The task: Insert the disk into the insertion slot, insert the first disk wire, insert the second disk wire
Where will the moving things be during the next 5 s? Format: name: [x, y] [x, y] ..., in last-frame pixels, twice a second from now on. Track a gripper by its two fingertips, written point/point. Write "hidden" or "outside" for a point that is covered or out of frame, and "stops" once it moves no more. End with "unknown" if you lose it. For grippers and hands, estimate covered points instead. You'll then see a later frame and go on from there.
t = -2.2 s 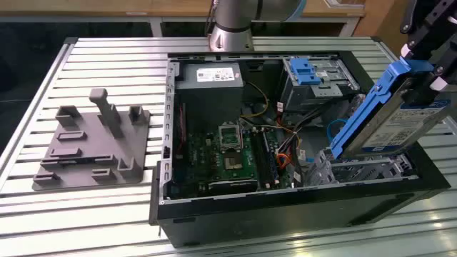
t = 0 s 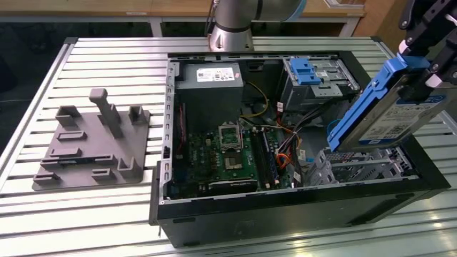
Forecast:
hard drive in blue caddy: [396, 109] [395, 107] [394, 105] [393, 103] [392, 101] [392, 101] [393, 101] [394, 101] [396, 100] [400, 100] [403, 100]
gripper: [391, 76]/[404, 94] [389, 72]/[401, 90] [387, 69]/[399, 88] [387, 69]/[399, 88] [388, 69]/[400, 88] [389, 69]/[401, 88] [389, 69]/[401, 88] [389, 69]/[401, 88] [393, 69]/[404, 88] [397, 69]/[409, 88] [401, 70]/[413, 88]

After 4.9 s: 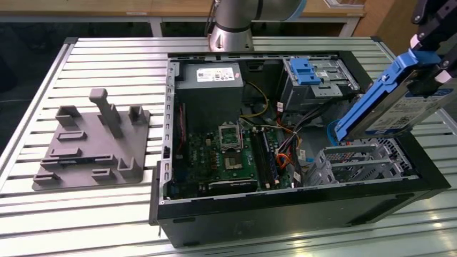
hard drive in blue caddy: [403, 100] [403, 101] [402, 102] [401, 104] [401, 105] [400, 107] [399, 109] [398, 110] [396, 112] [395, 114] [393, 116]
gripper: [400, 69]/[413, 88] [400, 71]/[412, 90] [398, 73]/[410, 91] [398, 75]/[410, 93] [398, 77]/[410, 95] [398, 79]/[410, 97] [397, 81]/[409, 99] [396, 83]/[407, 101] [394, 85]/[405, 103] [392, 88]/[403, 106] [390, 90]/[401, 108]

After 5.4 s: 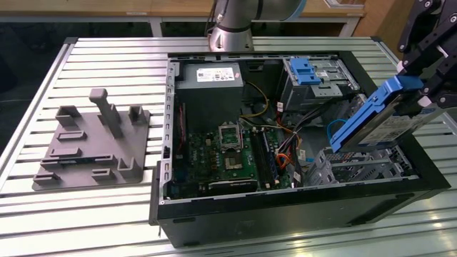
hard drive in blue caddy: [391, 117] [390, 119] [389, 121] [388, 122] [388, 123] [387, 124] [386, 126] [385, 127] [384, 128] [383, 130] [381, 131]
gripper: [389, 92]/[400, 110] [388, 94]/[398, 112] [386, 97]/[397, 114] [386, 98]/[397, 116] [385, 99]/[396, 117] [385, 101]/[395, 118] [384, 102]/[394, 120] [383, 103]/[393, 121] [382, 105]/[393, 123] [381, 107]/[391, 124] [379, 109]/[389, 126]

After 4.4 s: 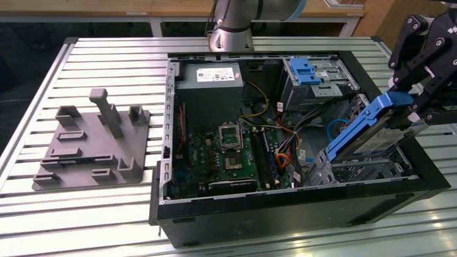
hard drive in blue caddy: [383, 129] [382, 131] [379, 133] [377, 136] [374, 139] [371, 142] [367, 144] [365, 146] [350, 159] [339, 169] [336, 172]
gripper: [382, 106]/[391, 124] [380, 108]/[390, 126] [378, 111]/[387, 129] [375, 115]/[384, 132] [373, 119]/[382, 137] [370, 124]/[379, 141] [367, 128]/[376, 145] [366, 123]/[379, 149] [366, 122]/[380, 150] [365, 117]/[384, 154] [365, 117]/[384, 154]

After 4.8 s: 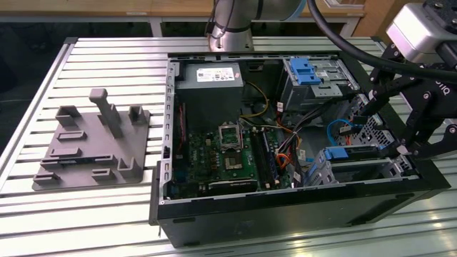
gripper: [365, 117]/[384, 154] [365, 117]/[384, 155] [365, 117]/[384, 155] [364, 117]/[383, 154] [363, 115]/[382, 151] [359, 110]/[378, 144] [353, 100]/[370, 131] [347, 89]/[363, 119] [342, 83]/[358, 110] [344, 88]/[362, 114] [347, 94]/[368, 119]

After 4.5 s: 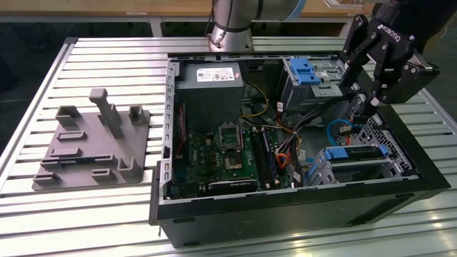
gripper: [344, 88]/[362, 114] [347, 94]/[368, 119] [352, 101]/[374, 124] [356, 108]/[381, 129] [360, 114]/[379, 130] [361, 114]/[380, 129] [365, 113]/[384, 128] [363, 114]/[381, 129] [360, 113]/[377, 128] [360, 109]/[376, 123] [359, 109]/[375, 122]

